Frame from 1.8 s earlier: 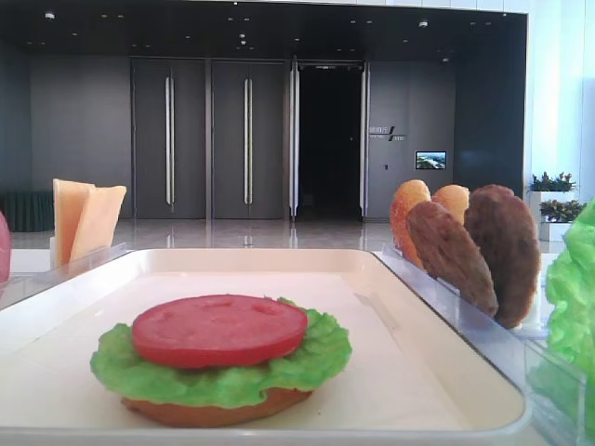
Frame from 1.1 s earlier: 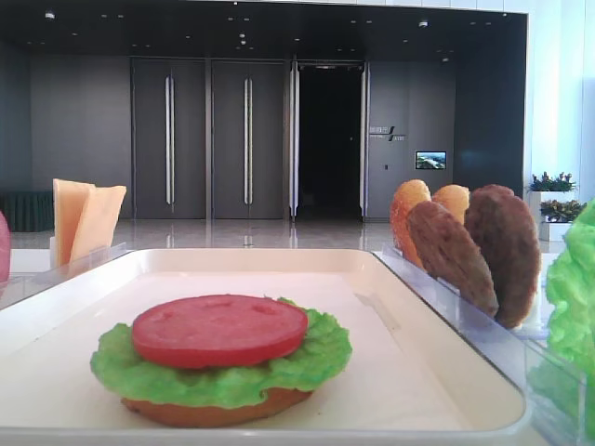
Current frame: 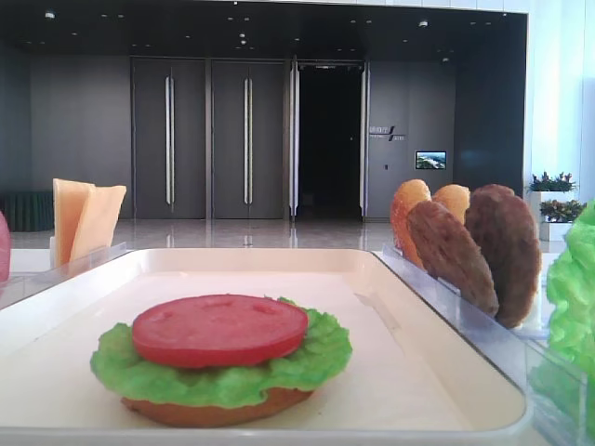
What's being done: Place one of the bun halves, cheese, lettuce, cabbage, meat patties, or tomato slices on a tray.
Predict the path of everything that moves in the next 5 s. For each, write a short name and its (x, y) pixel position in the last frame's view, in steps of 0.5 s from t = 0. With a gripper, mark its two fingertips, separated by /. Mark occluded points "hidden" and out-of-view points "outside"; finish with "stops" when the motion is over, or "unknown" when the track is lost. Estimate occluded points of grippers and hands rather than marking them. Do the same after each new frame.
robot's right gripper: outside outside outside outside outside outside (413, 63)/(470, 72) (413, 85)/(469, 95) (407, 103)/(463, 113) (405, 162)/(460, 168) (405, 188)/(461, 193)

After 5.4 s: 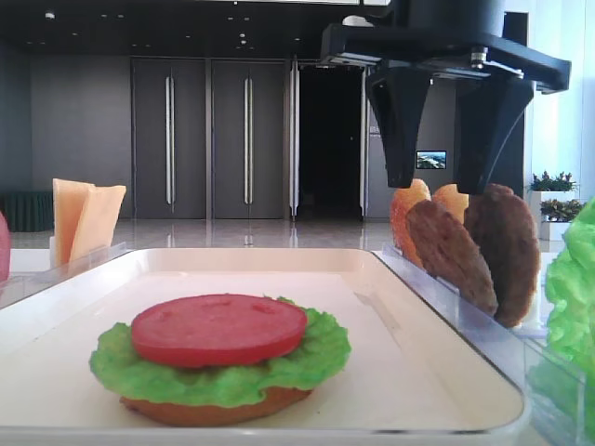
brown meat patty: (452, 260) (452, 260) (452, 260) (453, 260) (457, 259) (462, 241) (461, 167) (452, 77) (441, 45) (499, 21) (572, 14)
robot's right gripper: (404, 192)/(460, 197) (396, 191)/(457, 197) (396, 228)/(457, 231) (406, 238)/(460, 238) (418, 247)/(452, 247) (436, 243)/(456, 242) (436, 150)/(455, 152) (443, 39)/(462, 43) (423, 25)/(443, 31) outside outside

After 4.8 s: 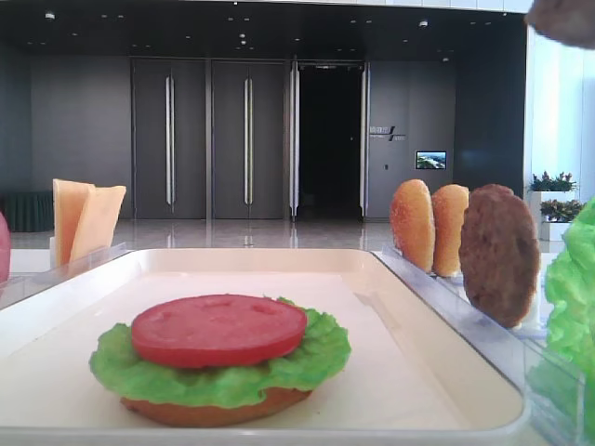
brown meat patty: (572, 14) hidden hidden hidden hidden hidden (191, 105) (178, 192) (177, 262) (197, 271) (206, 278)
robot's right gripper: outside outside outside outside outside outside/(151, 42) (196, 62)/(212, 94) (190, 146)/(206, 177) (183, 231)/(198, 259) (213, 231)/(227, 256) (219, 241)/(232, 265)

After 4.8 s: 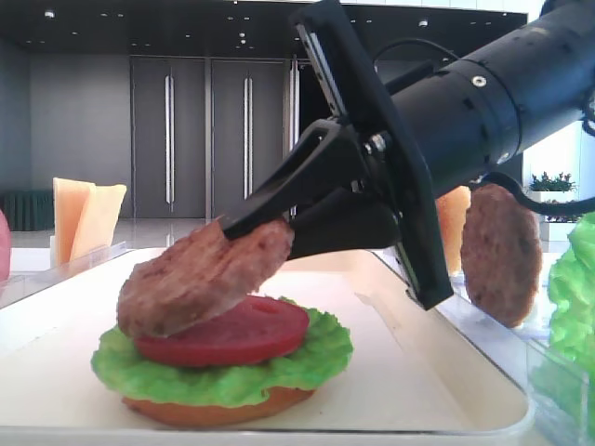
brown meat patty: (205, 277) (208, 279) (213, 286) (218, 303) (221, 313) stops
robot's right gripper: (218, 239)/(231, 263) (219, 241)/(235, 270) (210, 226)/(246, 288) (249, 204)/(290, 259) (332, 158)/(375, 202) outside outside outside outside outside outside

